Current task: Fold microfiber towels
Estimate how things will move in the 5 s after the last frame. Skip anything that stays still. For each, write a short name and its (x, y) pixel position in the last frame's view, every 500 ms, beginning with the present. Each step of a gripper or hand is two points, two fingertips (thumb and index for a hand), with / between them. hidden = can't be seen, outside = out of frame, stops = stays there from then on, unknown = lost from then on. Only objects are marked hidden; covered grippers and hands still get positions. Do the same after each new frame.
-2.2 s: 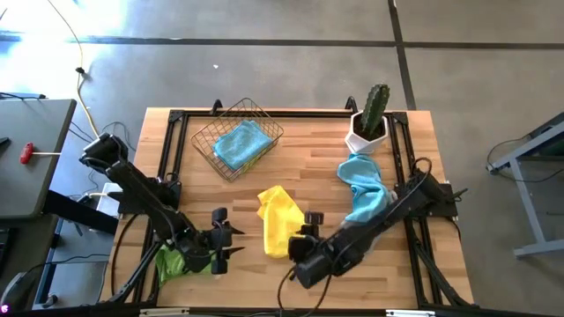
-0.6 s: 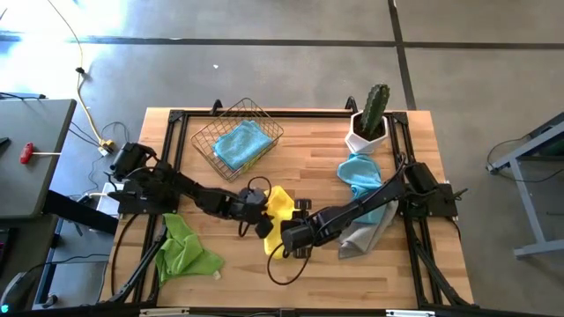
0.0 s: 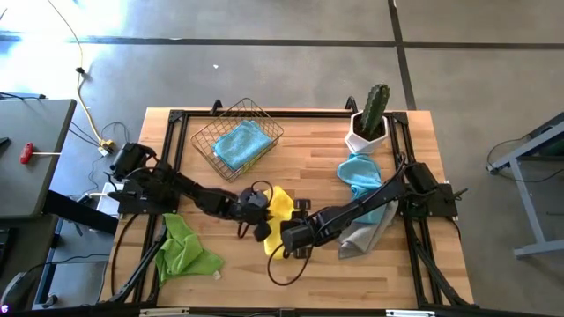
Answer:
yellow microfiber towel: (281, 221) (279, 251) (257, 241) (257, 221) (252, 233) (249, 236) (243, 240) (225, 247) (231, 253) (237, 259) (243, 261)
robot's left gripper: (272, 214)/(273, 218) (267, 251)/(267, 251) (257, 223)/(257, 223) (248, 238)/(248, 238) (232, 241)/(232, 241) (228, 253)/(228, 253) (218, 253)/(218, 253) (207, 243)/(207, 243) (214, 247)/(214, 247) (216, 256)/(216, 256) (209, 265)/(209, 266)
robot's right gripper: (290, 232)/(291, 222) (278, 238)/(276, 228) (275, 246)/(273, 236) (281, 245)/(280, 236) (259, 245)/(257, 233) (248, 249)/(242, 237) (255, 247)/(249, 235) (277, 240)/(272, 227) (275, 245)/(270, 232) (261, 257)/(256, 243) (245, 266)/(237, 254)

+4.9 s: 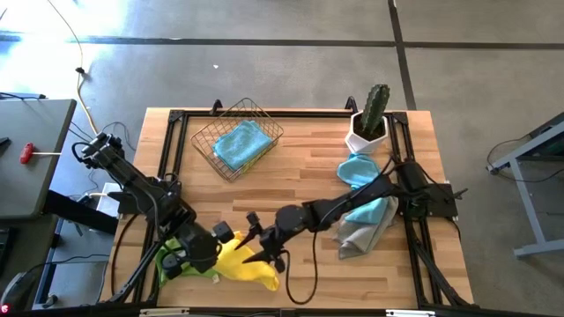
yellow microfiber towel: (241, 263) (250, 251) (258, 238) (263, 229) (263, 226) (263, 224) (263, 224) (265, 227) (269, 237) (274, 246) (277, 242)
robot's left gripper: (211, 265)/(211, 265) (218, 245)/(218, 245) (259, 199)/(259, 199) (263, 189)/(263, 191) (249, 198)/(247, 203) (236, 223)/(233, 230) (242, 244)/(240, 251) (240, 258)/(239, 265) (243, 258)/(241, 265) stops
robot's right gripper: (244, 264)/(237, 252) (264, 261)/(258, 249) (288, 261)/(283, 248) (288, 246)/(286, 233) (290, 248)/(288, 235) (288, 250)/(287, 238) (280, 257)/(279, 245) (278, 245)/(278, 239) (280, 261)/(280, 261) (293, 230)/(294, 229) (306, 230)/(307, 219)

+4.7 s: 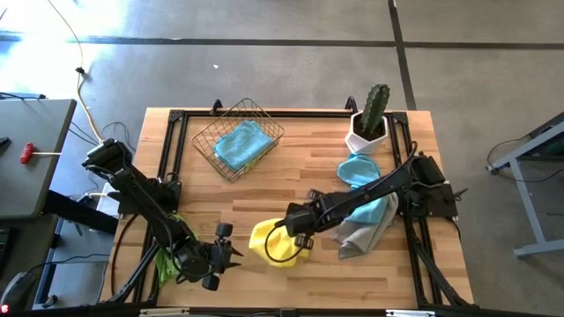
yellow microfiber towel: (279, 242) (277, 242) (276, 243) (276, 244) (276, 244) (276, 241) (277, 235) (278, 230) (278, 225) (277, 220) (284, 219)
robot's left gripper: (243, 257)/(241, 264) (246, 253)/(244, 260) (245, 254)/(244, 261) (245, 254)/(244, 261) (246, 255)/(245, 262) (255, 262)/(253, 270) (264, 232)/(265, 240) (271, 213)/(273, 222) (265, 207)/(268, 214) (247, 209)/(250, 215) (259, 217)/(262, 225)
robot's right gripper: (300, 224)/(302, 218) (306, 237)/(305, 229) (298, 242)/(296, 233) (295, 235)/(295, 233) (296, 248)/(296, 247) (285, 243)/(285, 243) (280, 230)/(280, 230) (277, 214)/(277, 214) (277, 208)/(277, 208) (279, 205)/(279, 205) (276, 197)/(276, 197)

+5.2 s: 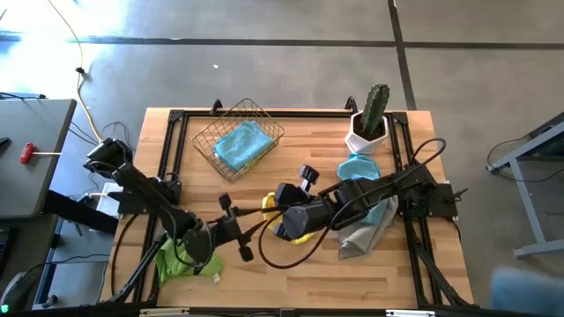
yellow microfiber towel: (287, 218) (290, 214) (289, 212) (288, 212) (287, 212) (286, 211) (276, 220) (269, 225) (281, 220) (284, 207) (284, 193)
human hand: outside (477, 169)/(466, 165) (459, 92)/(444, 94) outside outside outside outside outside outside outside outside
robot's left gripper: (263, 210)/(267, 220) (270, 224)/(273, 239) (269, 201)/(277, 212) (261, 203)/(269, 214) (253, 203)/(261, 212) (252, 216)/(253, 217) (241, 211)/(241, 211) (232, 218)/(232, 218) (241, 212)/(241, 212) (259, 186)/(259, 186) (251, 167)/(251, 167)
robot's right gripper: (275, 196)/(275, 196) (274, 182)/(274, 182) (273, 185)/(273, 185) (277, 185)/(277, 185) (277, 185)/(277, 185) (284, 194)/(284, 194) (297, 215)/(297, 215) (292, 222)/(292, 222) (323, 201)/(323, 201) (319, 187)/(319, 187) (313, 169)/(313, 169)

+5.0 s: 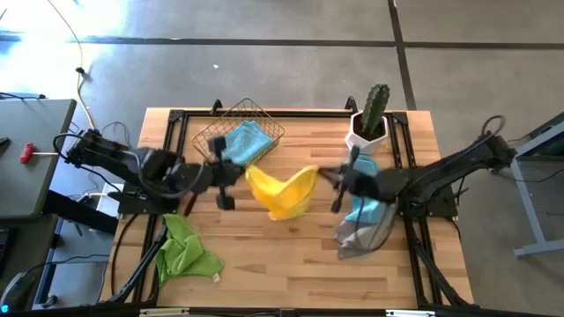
yellow microfiber towel: (284, 193) (284, 188) (285, 183) (281, 207) (279, 187) (282, 184) (285, 182) (288, 208) (289, 230) (289, 225) (288, 216)
robot's left gripper: (251, 167)/(251, 167) (248, 167)/(248, 167) (242, 155)/(242, 155) (250, 180)/(250, 180) (250, 178)/(250, 178) (248, 152)/(248, 152) (247, 144)/(247, 144) (245, 237)/(245, 237) (247, 274)/(247, 274) (255, 240)/(255, 240) (257, 203)/(257, 203)
robot's right gripper: (313, 169)/(313, 169) (319, 181)/(319, 181) (325, 143)/(325, 143) (316, 168)/(316, 168) (317, 200)/(317, 200) (316, 174)/(316, 174) (319, 171)/(319, 171) (323, 249)/(323, 249) (324, 277)/(324, 277) (320, 253)/(320, 253) (322, 208)/(322, 208)

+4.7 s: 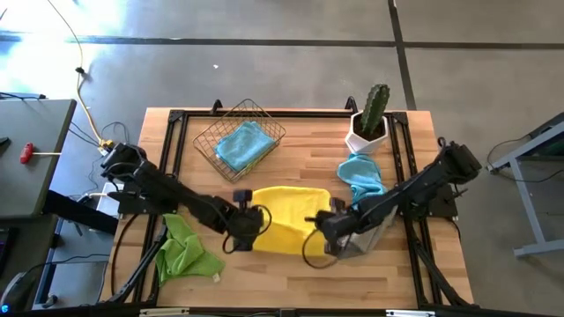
yellow microfiber towel: (289, 220) (288, 213) (288, 208) (290, 206) (291, 205) (292, 205) (293, 203) (293, 204) (285, 217) stops
robot's left gripper: (256, 219)/(256, 219) (256, 195)/(256, 195) (258, 187)/(258, 187) (265, 187)/(265, 187) (266, 183)/(266, 183) (266, 176)/(268, 183) (265, 202)/(265, 211) (265, 215)/(266, 225) (263, 247)/(264, 257) (265, 239)/(265, 250) (259, 226)/(260, 236)
robot's right gripper: (320, 231)/(320, 231) (323, 202)/(323, 202) (324, 198)/(324, 198) (325, 199)/(325, 198) (327, 192)/(328, 190) (322, 199)/(325, 189) (312, 215)/(315, 206) (319, 229)/(322, 220) (323, 235)/(326, 226) (324, 229)/(328, 222) (323, 224)/(328, 217)

